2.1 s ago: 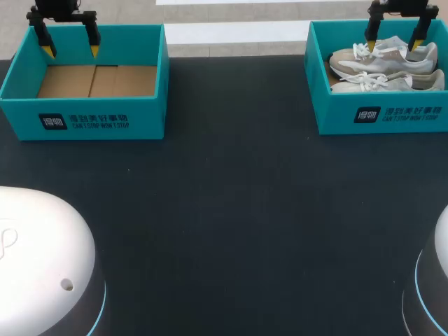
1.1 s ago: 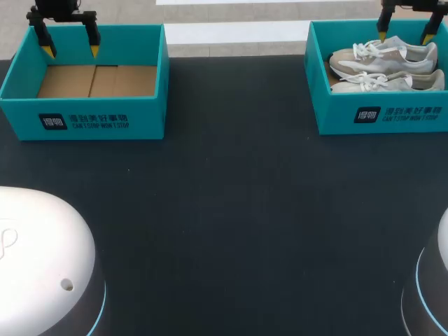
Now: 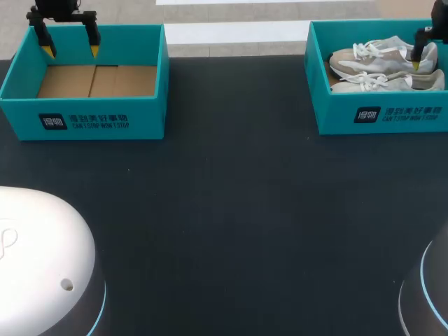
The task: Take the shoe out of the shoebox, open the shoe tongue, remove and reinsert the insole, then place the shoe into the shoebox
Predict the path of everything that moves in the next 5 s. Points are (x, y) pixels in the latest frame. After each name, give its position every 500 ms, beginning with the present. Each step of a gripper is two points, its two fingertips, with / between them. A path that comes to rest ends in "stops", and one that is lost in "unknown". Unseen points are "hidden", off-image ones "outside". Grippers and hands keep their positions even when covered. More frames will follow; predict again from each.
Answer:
white and beige sneaker: (387, 90) (387, 90) (387, 90) (390, 75) (393, 57) (395, 39) (390, 30) (378, 42) (360, 88) (326, 136) (280, 184)
robot's right gripper: (416, 72)/outside (431, 77)/outside (429, 86)/(447, 87) (430, 93)/(444, 93) (445, 80)/outside outside outside (444, 38)/outside (431, 86)/(436, 85) (395, 132)/(399, 132) (347, 182)/(352, 181)

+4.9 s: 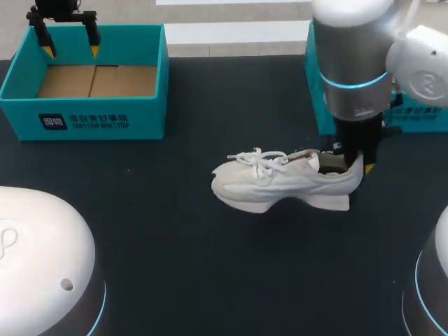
white and beige sneaker: (288, 180) (248, 198) (232, 208) (228, 214) stops
black insole with white logo: (289, 185) (249, 201) (234, 209) (230, 214) stops
robot's right gripper: (358, 174)/(363, 173) (319, 193)/(323, 192) (294, 198)/(298, 197) (294, 209)/(298, 208) (285, 208)/(305, 205) (269, 210)/(307, 192) (273, 216)/(301, 186) (282, 218)/(294, 184) (291, 203)/(296, 173) (292, 202)/(297, 175) (292, 205)/(299, 177)

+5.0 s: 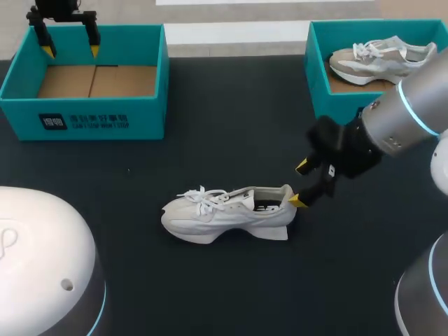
robot's right gripper: (292, 205)/(299, 177) (301, 198)/(300, 166) (304, 201)/(304, 168) (307, 210)/(308, 177) (302, 228)/(303, 196) (286, 232)/(290, 201) (272, 237)/(274, 205) (266, 238)/(268, 207) (267, 239)/(268, 211) (269, 232)/(268, 205) (268, 229)/(267, 202)

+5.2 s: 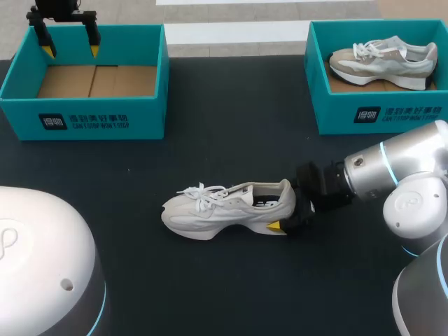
robot's left gripper: (57, 58)/(94, 58) (77, 59)/(115, 55) (117, 80)/(154, 71) (125, 80)/(161, 71) (139, 89)/(176, 81) (166, 114)/(201, 102) (197, 149)/(236, 147) (200, 155)/(240, 158) (212, 172)/(251, 183) (217, 185)/(255, 192) (218, 195)/(255, 202)

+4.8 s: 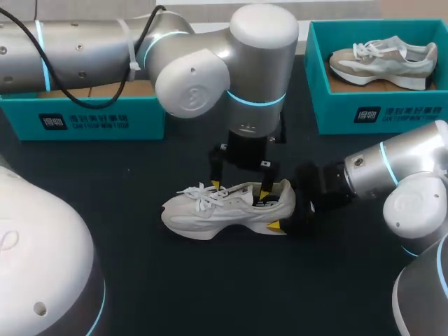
robot's left gripper: (220, 190)/(258, 198) (207, 201)/(245, 207) (209, 200)/(230, 201) (220, 199)/(222, 199) (194, 209)/(196, 209) (172, 212)/(174, 212) (158, 222)/(170, 218) (154, 217)/(193, 210) (163, 191)/(200, 198) (179, 146)/(208, 170) (225, 143)/(238, 177)

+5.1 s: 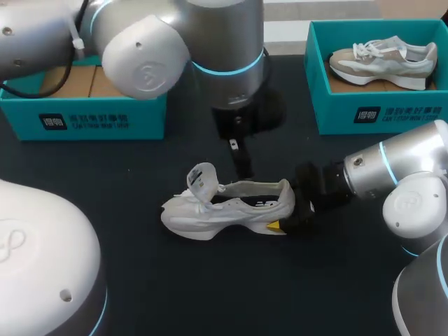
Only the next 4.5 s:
robot's left gripper: (232, 146)/(243, 180) (249, 164)/(252, 178) (251, 171)/(251, 172) (252, 186)/(252, 186) (256, 203)/(256, 203) (255, 215)/(255, 216) (256, 212)/(255, 222) (251, 210)/(251, 222) (251, 214)/(251, 214) (243, 209)/(243, 209)

